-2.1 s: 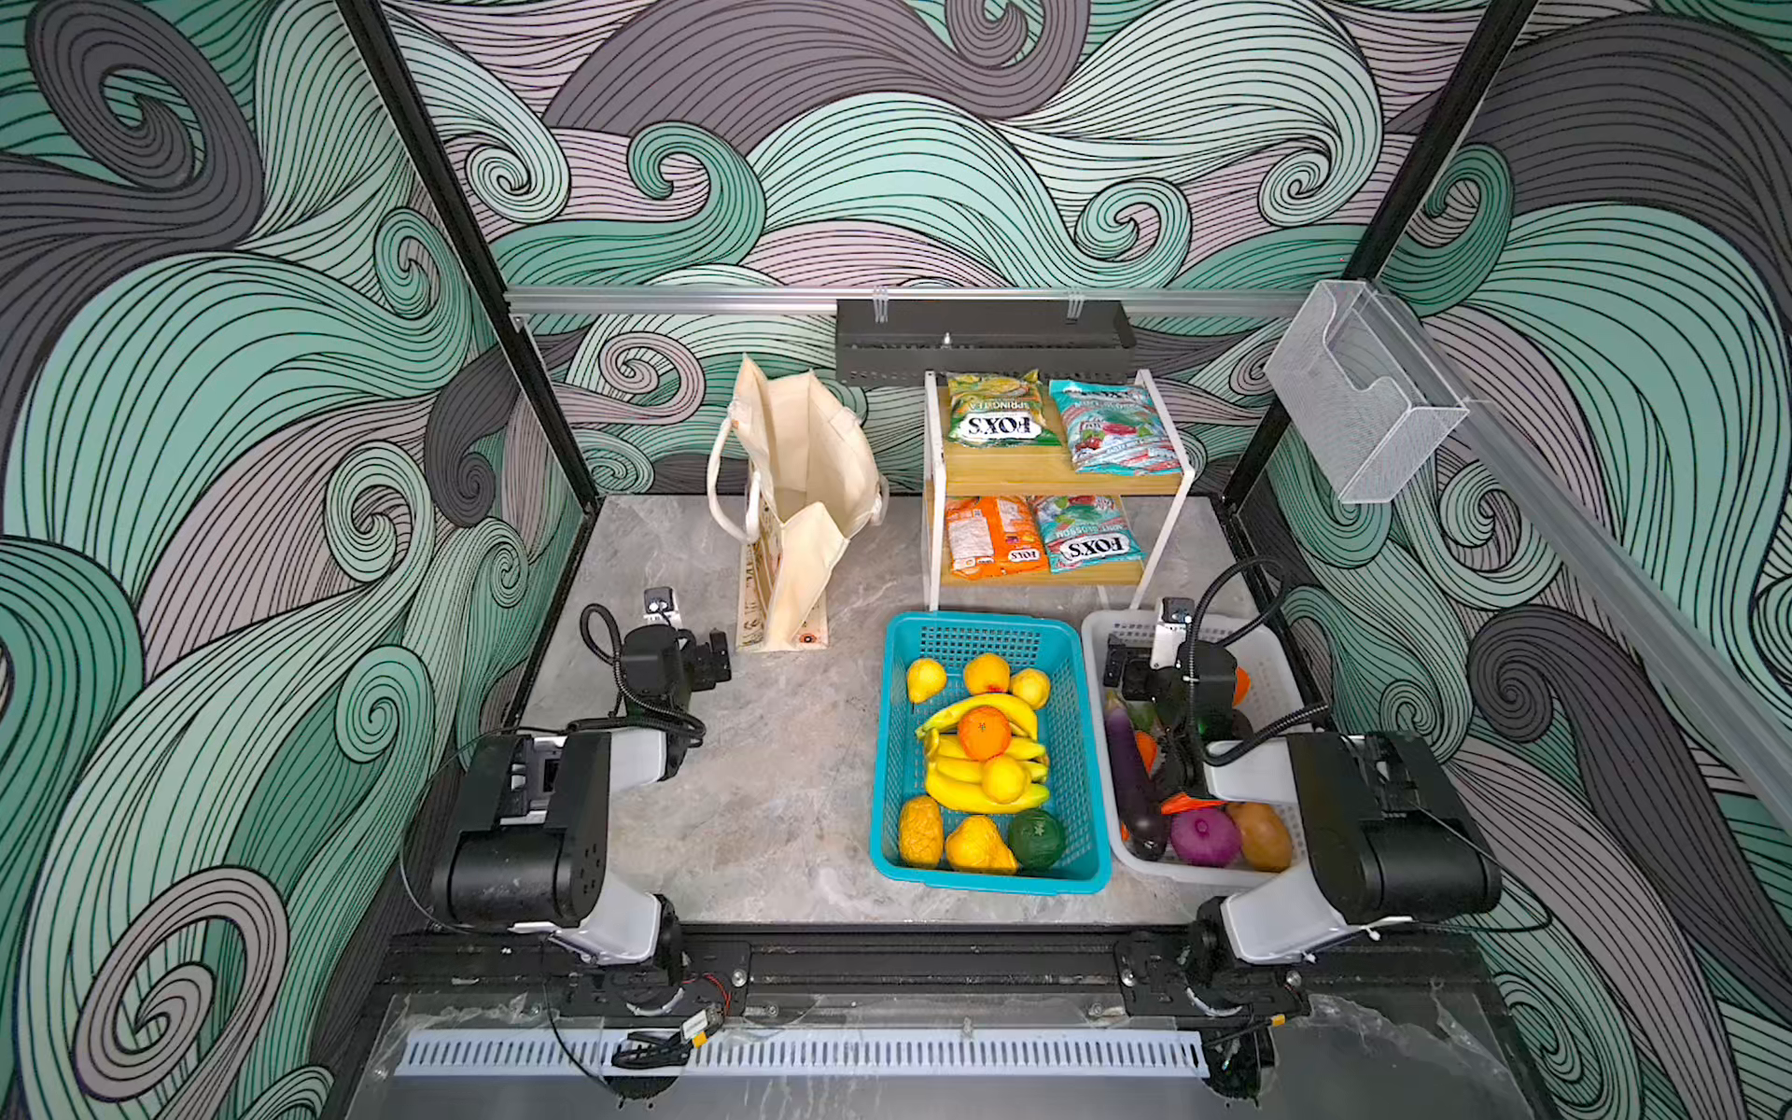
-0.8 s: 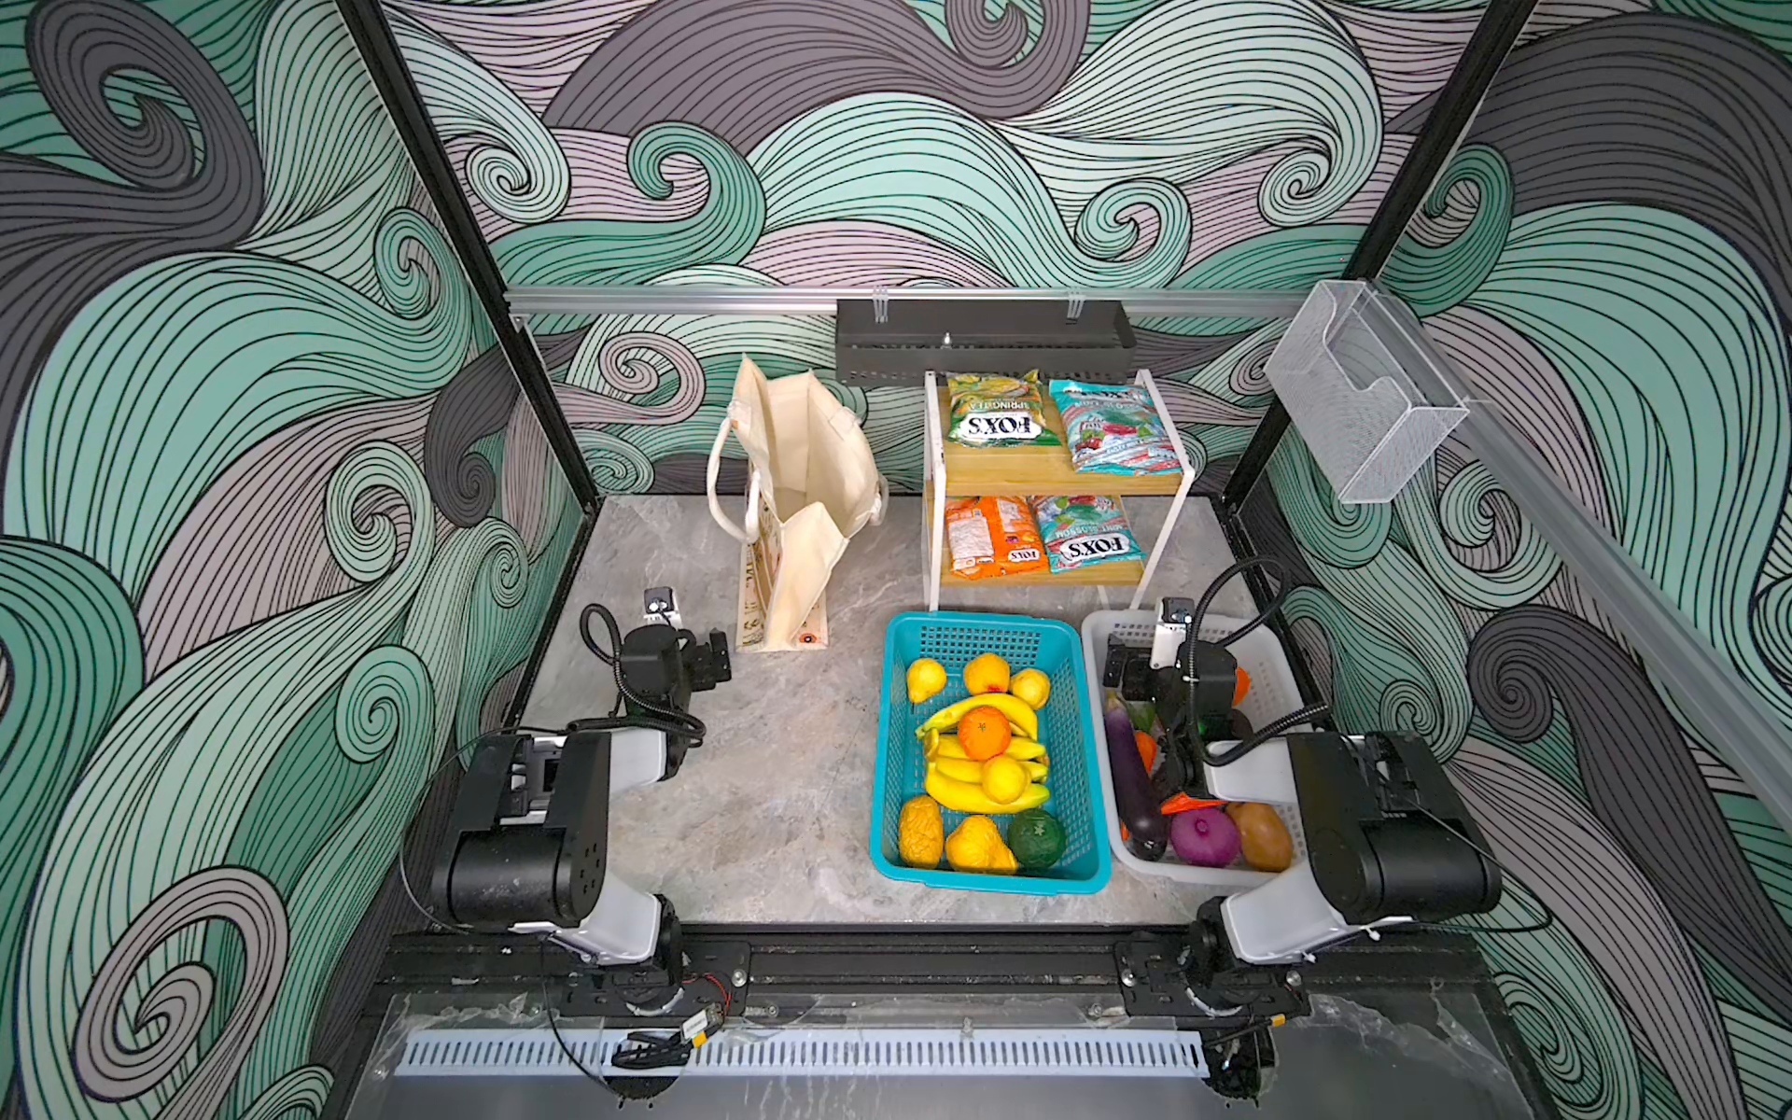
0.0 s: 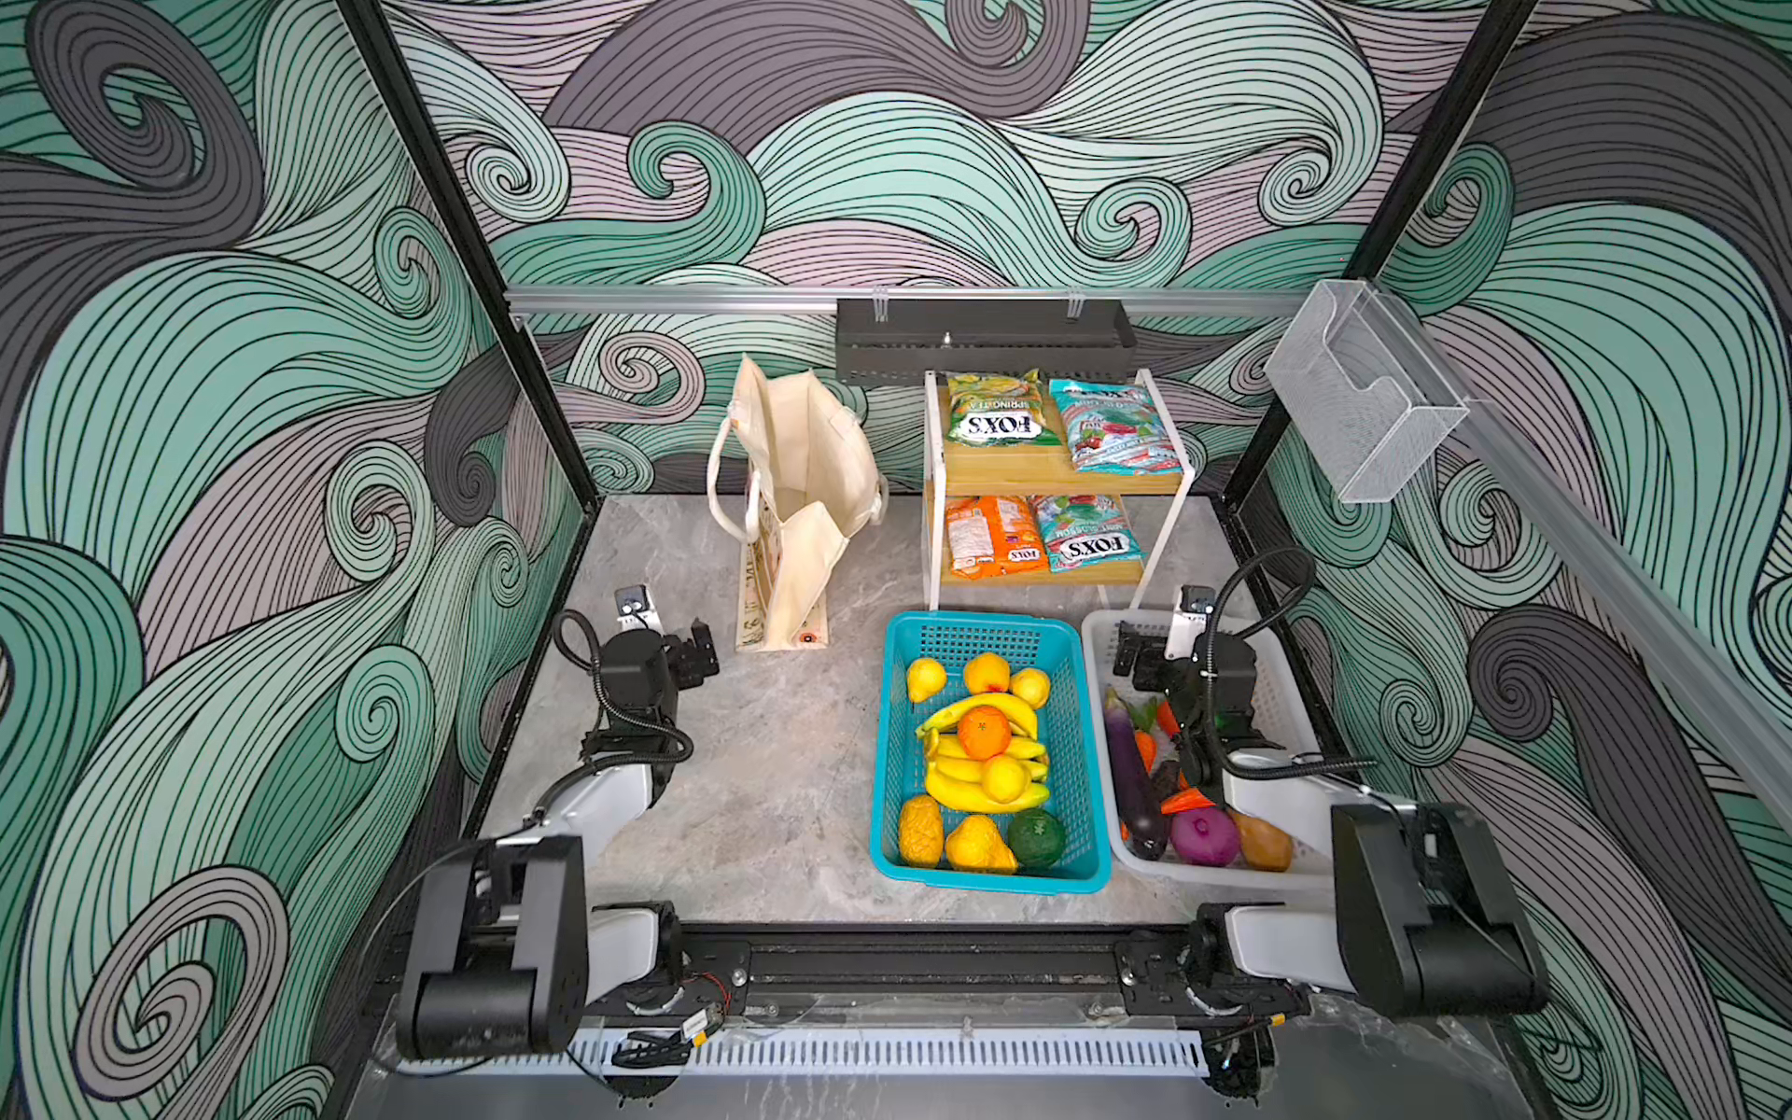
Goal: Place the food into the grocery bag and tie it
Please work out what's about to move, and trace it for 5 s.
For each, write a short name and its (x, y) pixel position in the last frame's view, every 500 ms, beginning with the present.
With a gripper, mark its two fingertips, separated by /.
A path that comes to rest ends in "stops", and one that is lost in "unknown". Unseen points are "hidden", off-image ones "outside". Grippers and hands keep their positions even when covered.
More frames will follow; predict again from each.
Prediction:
cream canvas grocery bag: (801, 504) (801, 504) (801, 504) (801, 504) (801, 504) (796, 506) (777, 534) (750, 598) (753, 626) stops
robot's left gripper: (626, 639)/(697, 623) (643, 610)/(701, 575) (718, 545)/(786, 531) (805, 516)/(873, 533) (823, 489)/(881, 519) (839, 515)/(844, 519) (817, 534)/(819, 536) (796, 627)/(798, 628) (799, 687)/(808, 691) (739, 638)/(811, 654) (675, 610)/(748, 608)
robot's right gripper: (1123, 625)/(1193, 631) (1112, 608)/(1172, 619) (1084, 601)/(1129, 602) (1040, 622)/(1071, 614) (1028, 630)/(1064, 614) (1029, 631)/(1065, 615) (1028, 631)/(1065, 616) (996, 642)/(1029, 629) (961, 622)/(996, 612) (934, 610)/(980, 599) (868, 630)/(918, 613)

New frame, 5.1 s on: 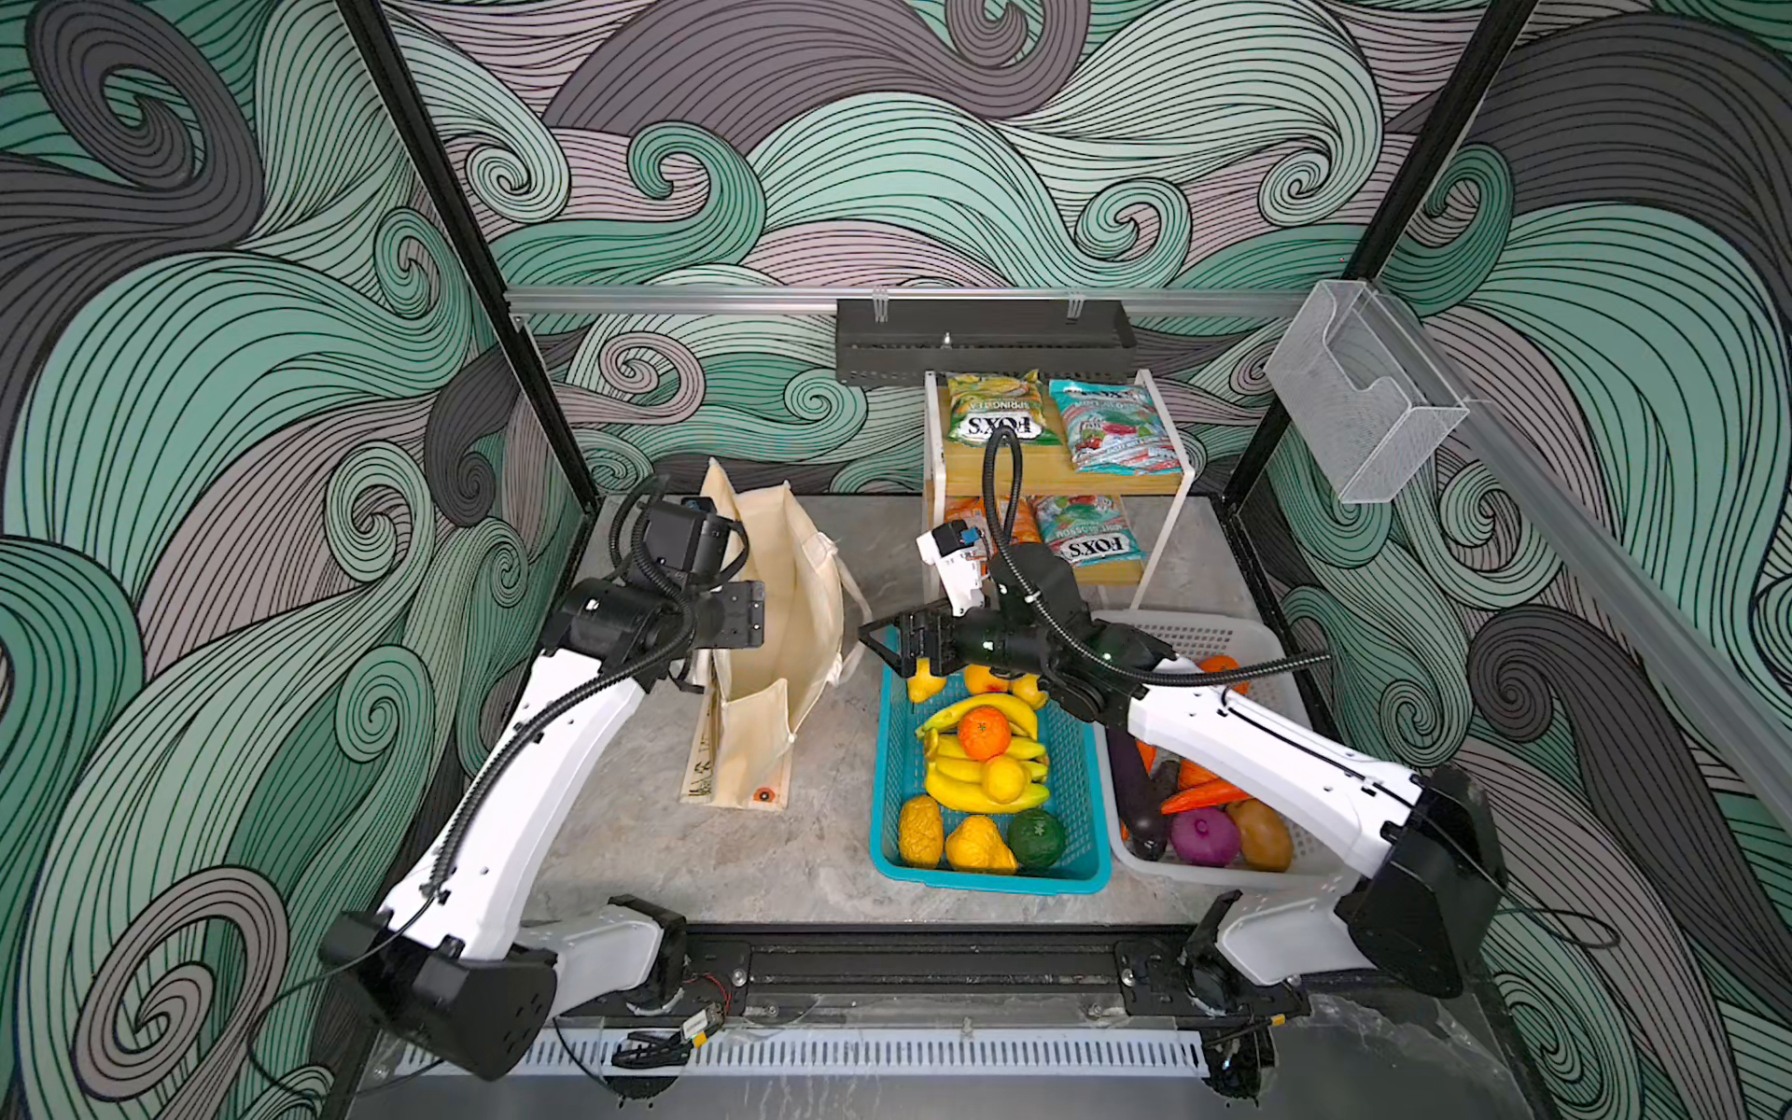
cream canvas grocery bag: (764, 633) (762, 658) (757, 669) (770, 671) (796, 669) stops
robot's left gripper: (684, 609)/(752, 609) (715, 646)/(720, 646) (709, 652)/(731, 652) (655, 621)/(658, 621) (615, 641)/(618, 640) (644, 644)/(661, 641) (680, 637)/(701, 635) (690, 639)/(693, 639) stops
robot's right gripper: (861, 632)/(911, 616) (832, 647)/(883, 630) (801, 666)/(838, 652) (845, 635)/(847, 634) (945, 636)/(947, 635) (936, 643)/(939, 642) (904, 650)/(925, 642) (904, 646)/(967, 619) (1034, 519)/(1108, 507) (1046, 432)/(1115, 440) (1020, 417)/(1075, 429)

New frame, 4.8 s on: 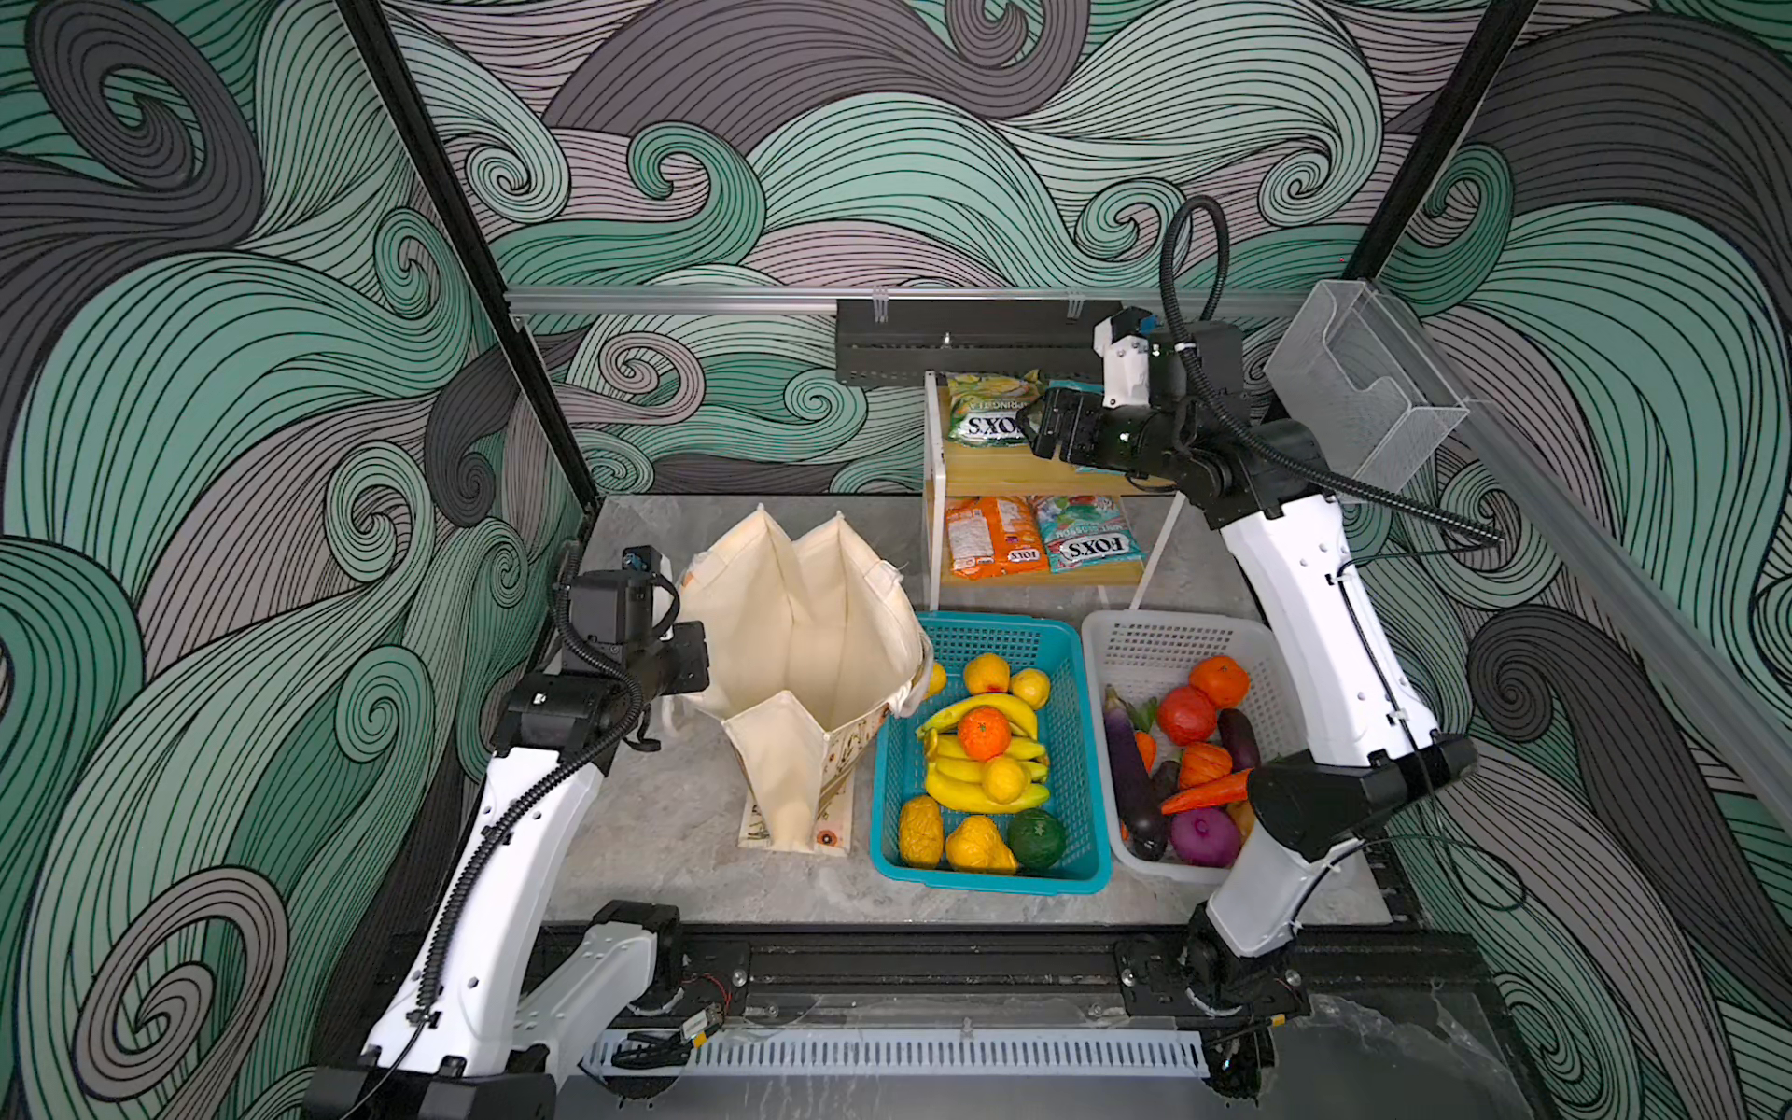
orange: (983, 734) (983, 734) (983, 734) (983, 734) (983, 734) (983, 734) (983, 734) (983, 734) (983, 731) (983, 693) (903, 602)
robot's right gripper: (1021, 417)/(1081, 429) (1023, 417)/(1071, 428) (1019, 423)/(1060, 435) (1023, 424)/(1065, 437) (1015, 444)/(1053, 452) (1007, 573)/(1045, 569) (973, 694)/(1032, 676) (956, 745)/(1010, 724) (962, 739)/(1003, 725) (963, 695)/(1004, 682) (880, 610)/(920, 591)

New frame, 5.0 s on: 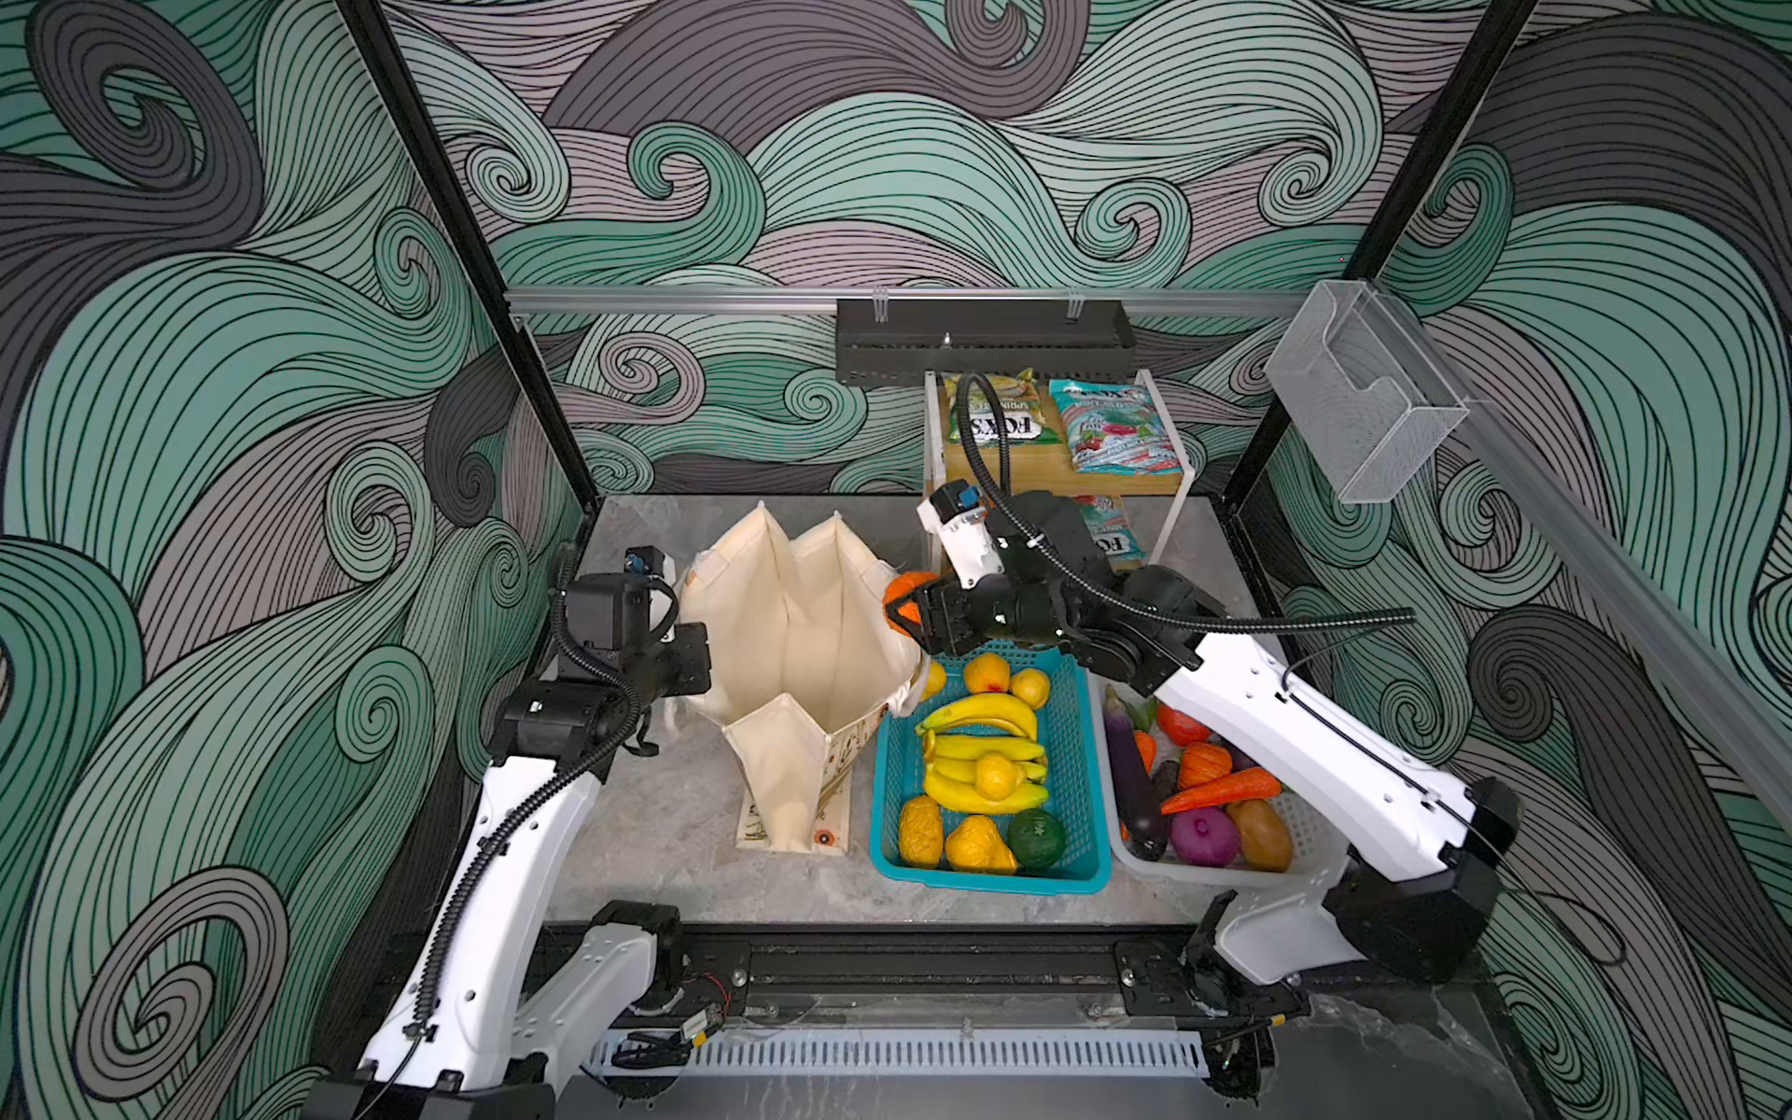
orange: (910, 599) (806, 639) (784, 661) hidden hidden (801, 669) stops
robot's right gripper: (890, 611)/(931, 592) (771, 633)/(810, 612) (770, 655)/(808, 635) (789, 662)/(826, 646) (784, 668)/(820, 655) (776, 675)/(825, 657) (766, 648)/(827, 624) (767, 633)/(833, 600) (890, 633)/(957, 598) (975, 727)/(1037, 699) (982, 815)/(1029, 790)

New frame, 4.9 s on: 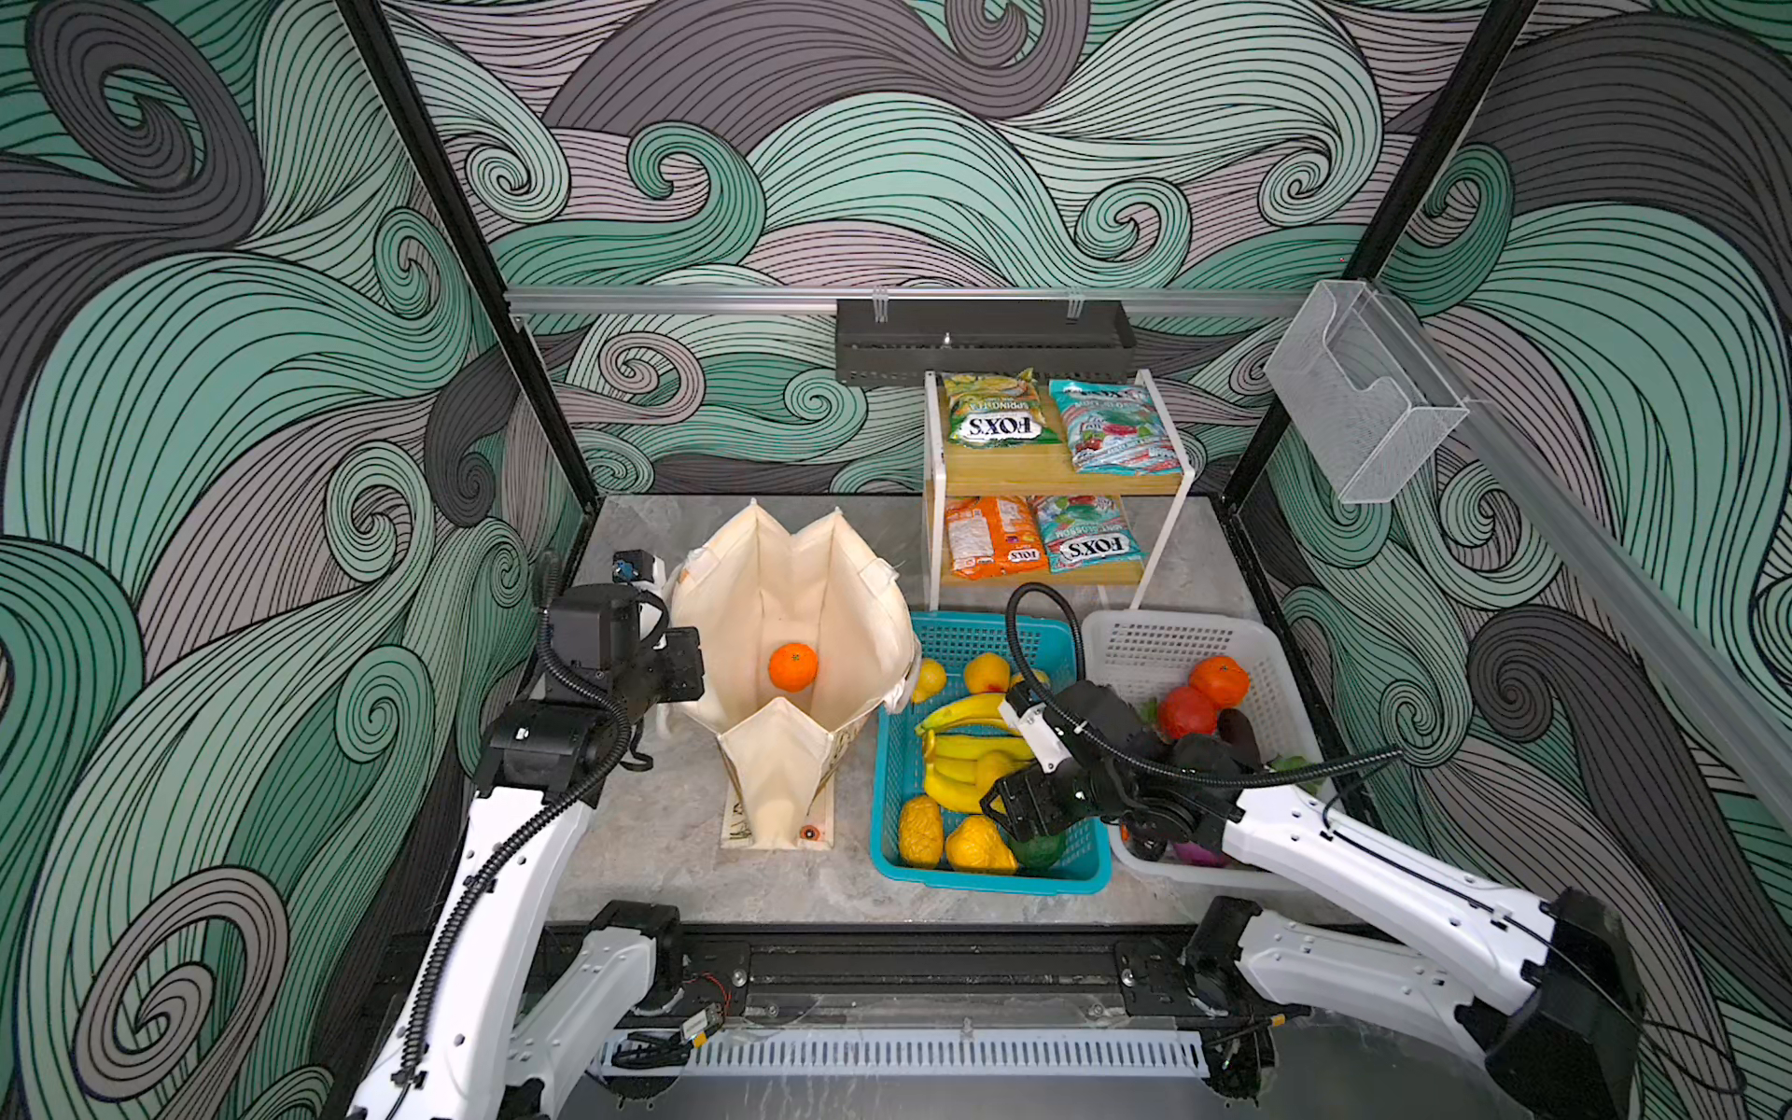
yellow pear: (977, 846) (977, 846) (977, 846) (977, 843) (986, 838) (990, 794) (981, 729) (906, 637) (816, 652) (785, 692) hidden
robot's right gripper: (984, 808)/(1033, 782) (968, 840)/(1008, 817) (949, 841)/(991, 816) (951, 843)/(993, 816) (964, 831)/(998, 810) (977, 811)/(1012, 791) (961, 722)/(997, 701) (883, 624)/(919, 600) (779, 647)/(813, 623) (753, 711)/(785, 686) (764, 740)/(795, 717)

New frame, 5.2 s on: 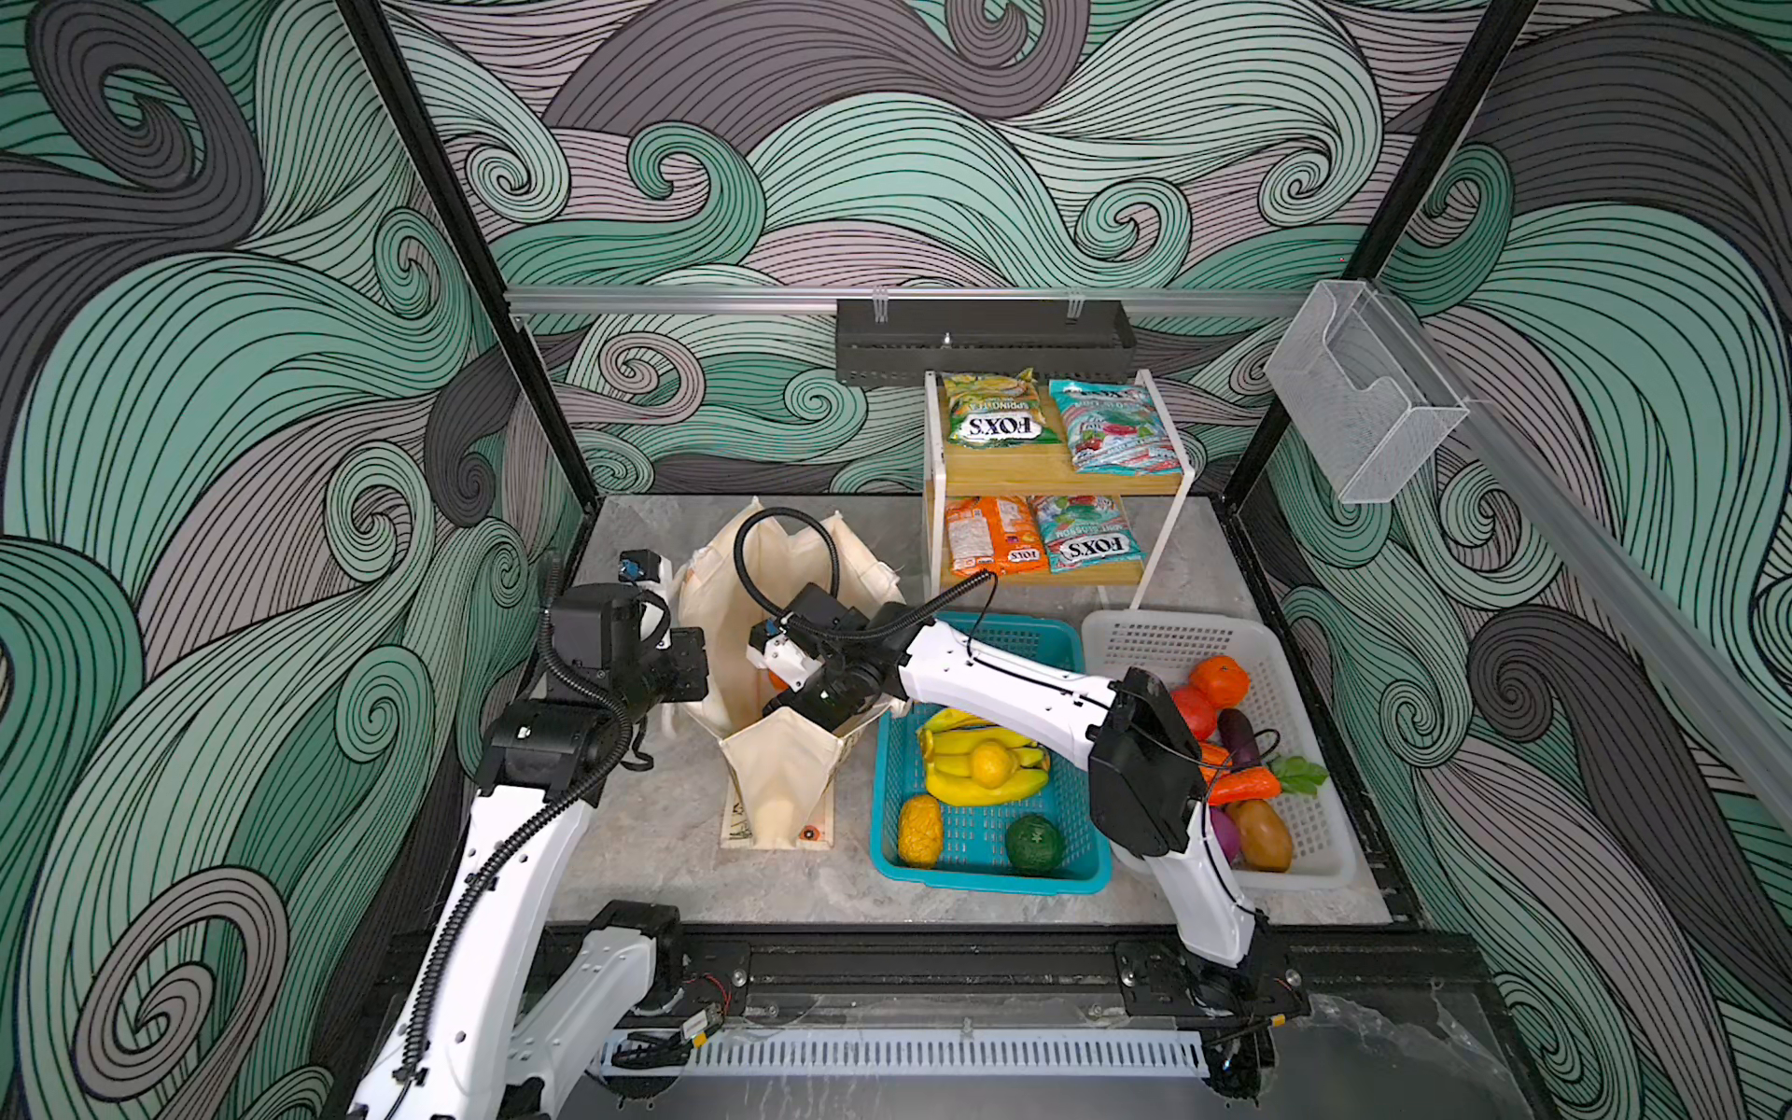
robot's right gripper: (767, 748)/(798, 726) (767, 759)/(798, 738) (758, 762)/(809, 731) (753, 742)/(808, 708) (749, 671)/(810, 633) (798, 636)/(864, 594) (960, 617)/(1031, 585) (978, 687)/(1043, 665) (940, 758)/(990, 737) (984, 707)/(1030, 698) (985, 711)/(1026, 697)

